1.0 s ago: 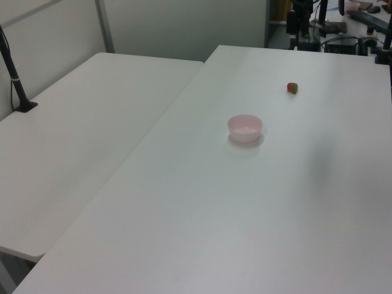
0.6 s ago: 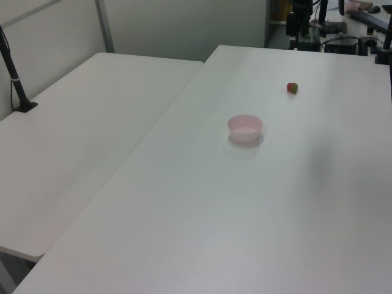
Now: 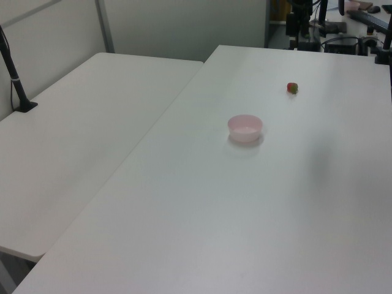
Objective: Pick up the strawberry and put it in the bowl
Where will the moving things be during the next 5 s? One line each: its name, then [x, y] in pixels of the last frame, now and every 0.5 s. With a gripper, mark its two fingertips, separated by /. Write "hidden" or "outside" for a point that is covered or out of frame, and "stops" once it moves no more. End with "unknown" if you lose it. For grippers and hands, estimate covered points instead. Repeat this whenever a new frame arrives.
red strawberry: [292, 88] [292, 88] [292, 88] [292, 88] [292, 88] [292, 88] [292, 88] [292, 88] [289, 88] [265, 83] [251, 104]
gripper: [304, 34]/[294, 47] [304, 34]/[294, 47] [306, 34]/[295, 46] [303, 34]/[288, 45] [301, 38]/[281, 45] [303, 60]/[281, 64] [304, 73]/[285, 76] [298, 84]/[286, 86] [294, 86]/[284, 88] [271, 80]/[261, 83] [253, 102]/[243, 106]

